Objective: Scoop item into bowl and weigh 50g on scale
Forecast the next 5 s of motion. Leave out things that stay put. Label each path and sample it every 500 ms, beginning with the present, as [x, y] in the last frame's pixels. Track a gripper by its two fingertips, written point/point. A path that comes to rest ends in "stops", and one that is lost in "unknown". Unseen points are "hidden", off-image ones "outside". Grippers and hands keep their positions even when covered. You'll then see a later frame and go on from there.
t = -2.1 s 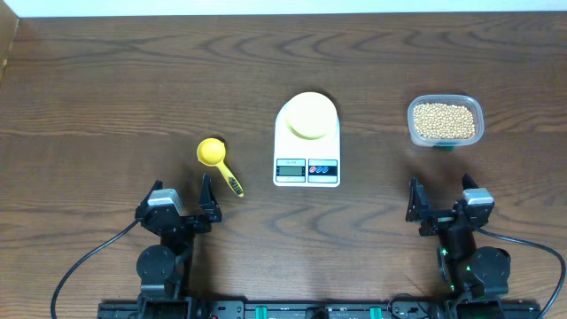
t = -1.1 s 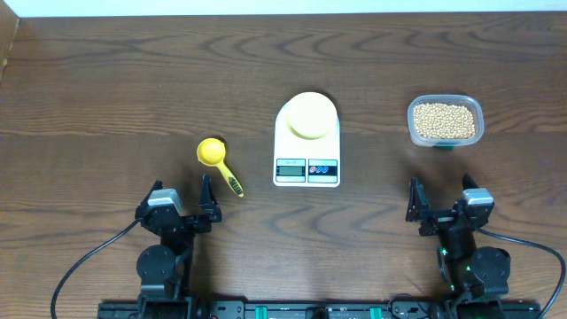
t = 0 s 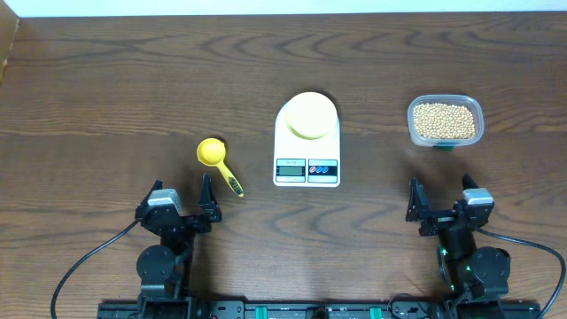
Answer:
robot's left gripper: [161, 182]/[206, 177] [161, 182]/[206, 177] [160, 182]/[205, 177] [141, 170]/[192, 165] [133, 159]/[186, 148] [146, 165]/[194, 149] [167, 165]/[210, 145] [174, 159]/[210, 141] [177, 164]/[210, 146] [186, 162]/[210, 149] [193, 164]/[209, 155]

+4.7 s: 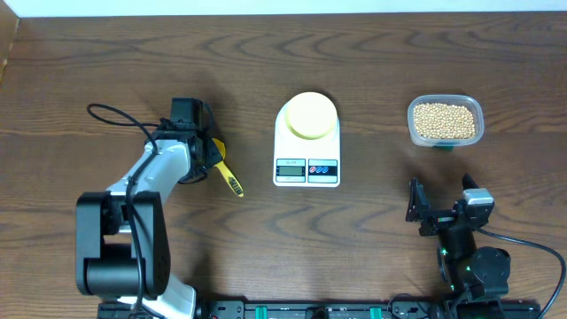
yellow measuring scoop: [218, 163] [218, 163] [217, 163] [217, 161] [213, 168] [210, 175] [214, 174] [216, 172] [221, 171] [246, 176] [259, 180]
robot's left gripper: [191, 165]/[210, 155] [195, 162]/[207, 155] [199, 158]/[204, 156] [201, 158]/[202, 157] [186, 160]/[187, 159] [186, 185]/[186, 184] [191, 184]/[191, 183] [193, 181]/[194, 180] [202, 181]/[203, 180] [227, 186]/[228, 184] [240, 188]/[241, 187]
robot's right gripper: [414, 179]/[461, 176] [414, 179]/[461, 176] [414, 179]/[461, 176] [414, 179]/[461, 176] [414, 179]/[461, 176] [400, 184]/[434, 179] [387, 194]/[398, 193] [374, 179]/[388, 182] [277, 190]/[297, 187] [257, 191]/[269, 189] [261, 187]/[266, 188]

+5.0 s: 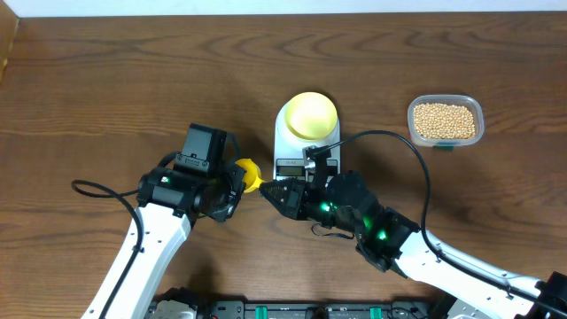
yellow measuring scoop: [259, 180] [259, 180] [261, 181] [262, 181] [262, 181] [263, 181] [263, 182] [263, 182] [265, 184] [339, 197] [404, 206]
robot's left gripper: [240, 188]/[241, 187] [240, 191]/[240, 189] [240, 191]/[241, 189] [243, 189]/[244, 188] [242, 188]/[243, 187] [242, 188]/[243, 187] [242, 188]/[243, 187] [242, 189]/[243, 188] [238, 194]/[245, 185] [219, 198]/[241, 172] [237, 175]/[238, 174]
robot's right gripper: [261, 187]/[266, 188] [263, 186]/[266, 186] [264, 185]/[266, 186] [265, 186]/[267, 187] [266, 188]/[266, 188] [265, 188]/[266, 188] [265, 188]/[267, 188] [265, 188]/[266, 188] [267, 190]/[267, 190] [312, 198]/[312, 198] [416, 218]/[416, 218]

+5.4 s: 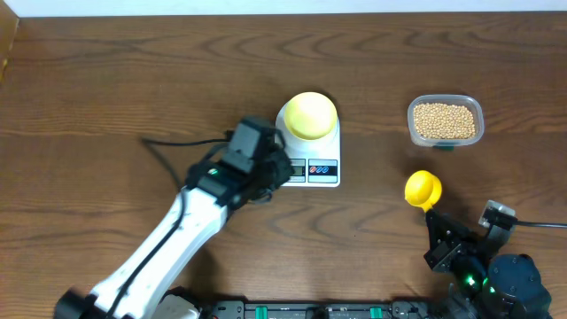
yellow measuring scoop: [427, 201] [438, 198] [442, 197] [442, 197] [442, 197] [442, 197] [442, 197] [441, 198] [438, 201] [434, 201] [418, 200]
robot's left gripper: [286, 167]/[287, 167] [311, 171]/[313, 171] [311, 166]/[312, 166] [313, 165]/[314, 164] [315, 166]/[316, 165] [314, 166]/[315, 166] [316, 166]/[317, 166] [291, 166]/[293, 166] [187, 201]/[235, 189] [170, 173]/[223, 195] [196, 179]/[239, 212]
robot's right gripper: [429, 212]/[429, 212] [440, 209]/[440, 209] [444, 207]/[444, 207] [444, 207]/[444, 207] [444, 207]/[444, 207] [444, 207]/[444, 207] [444, 207]/[444, 207] [444, 209]/[444, 209] [439, 211]/[439, 211] [439, 211]/[439, 211] [402, 203]/[402, 203]

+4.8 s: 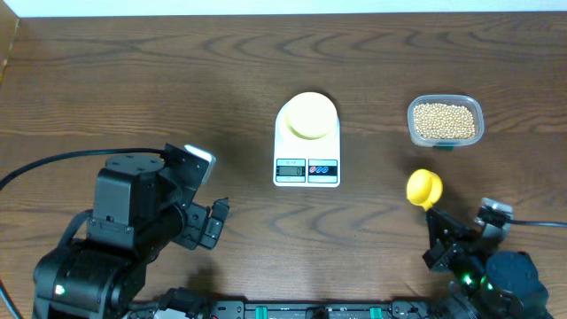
yellow measuring scoop: [428, 200] [402, 200] [393, 200] [394, 201] [394, 200] [394, 200] [394, 200] [394, 201] [394, 202] [395, 195] [400, 184]
robot's left gripper: [174, 178]/[224, 202] [213, 179]/[247, 215] [198, 167]/[229, 203] stops
robot's right gripper: [429, 210]/[429, 210] [390, 203]/[390, 203] [397, 207]/[397, 207] [398, 208]/[398, 208] [397, 206]/[397, 206] [397, 206]/[397, 206] [397, 206]/[397, 206] [398, 208]/[398, 208] [397, 209]/[397, 209] [396, 210]/[396, 210] [404, 191]/[404, 191]

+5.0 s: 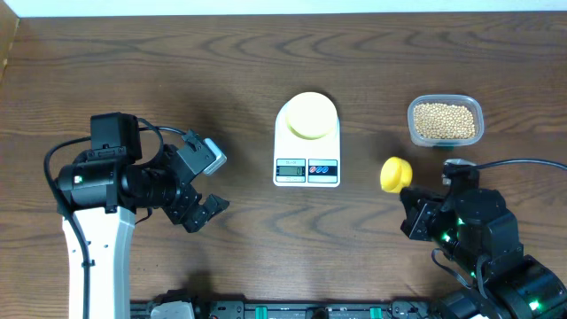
yellow measuring scoop: [400, 184] [426, 147] [447, 124] [445, 133] [443, 142] [448, 134] [451, 123] [451, 118] [455, 116] stops
robot's right gripper: [404, 191]/[404, 191] [424, 155]/[424, 155] [446, 130]/[446, 130] [453, 142]/[453, 142] [435, 151]/[435, 151] [459, 131]/[459, 131] [453, 122]/[453, 122] [452, 123]/[452, 123] [456, 125]/[456, 125] stops

